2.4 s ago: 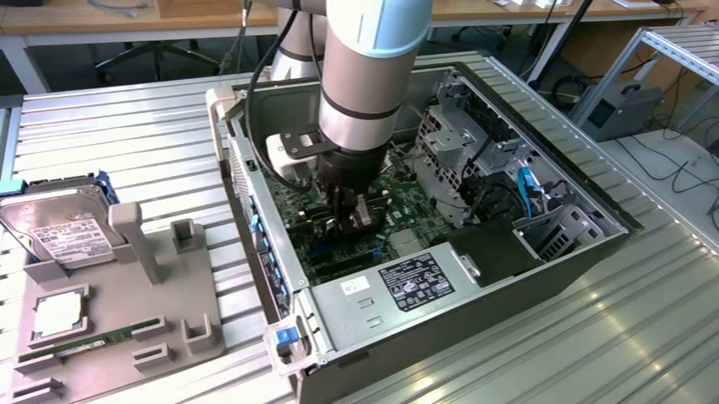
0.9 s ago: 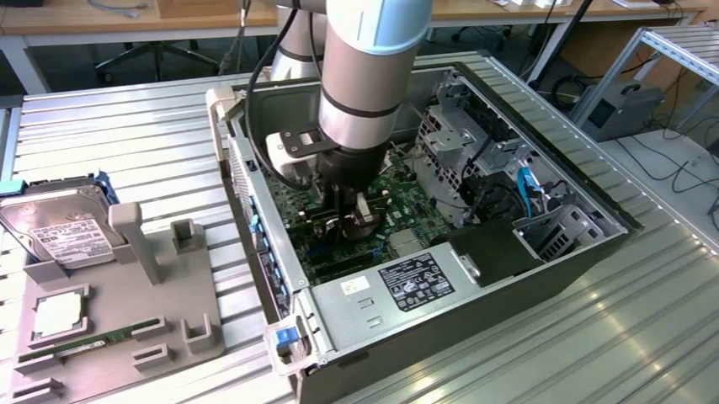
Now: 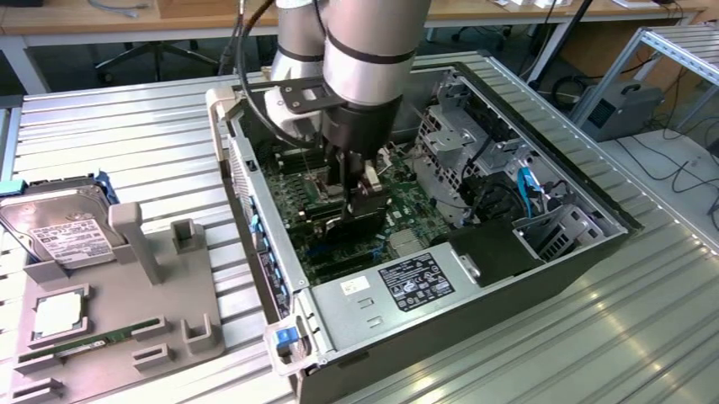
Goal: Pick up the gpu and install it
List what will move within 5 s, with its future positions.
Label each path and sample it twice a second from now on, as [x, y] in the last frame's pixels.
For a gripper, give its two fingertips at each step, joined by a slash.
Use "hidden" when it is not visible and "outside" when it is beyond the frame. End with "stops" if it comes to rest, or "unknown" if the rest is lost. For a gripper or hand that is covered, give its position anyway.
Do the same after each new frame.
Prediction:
gripper: [335, 179]/[350, 210] [337, 165]/[352, 197] [337, 165]/[352, 197] [337, 165]/[352, 197] [338, 168]/[351, 195] [343, 180]/[346, 185] [344, 182]/[344, 182] [344, 182]/[344, 183] [343, 188]/[343, 188] [342, 194]/[342, 195] [342, 198]/[342, 198]

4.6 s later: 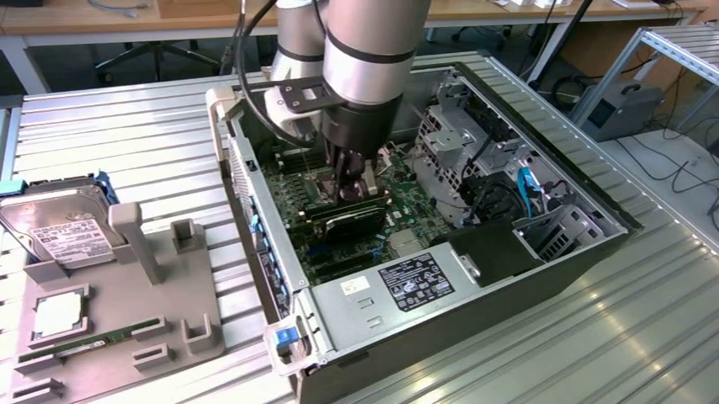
gripper: [342, 196]/[342, 196] [342, 198]/[342, 198] [341, 203]/[341, 204] [338, 202]/[339, 202] [337, 207]/[338, 207] stops

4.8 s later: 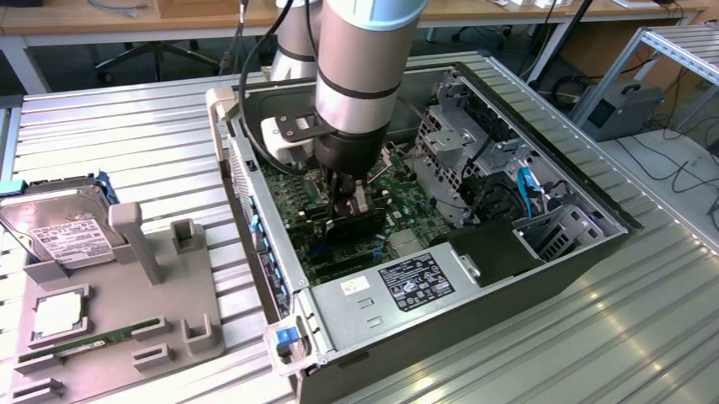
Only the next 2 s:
gripper: [336, 211]/[336, 211] [337, 203]/[337, 204] [339, 191]/[339, 192] [342, 181]/[342, 181] [347, 180]/[347, 180]

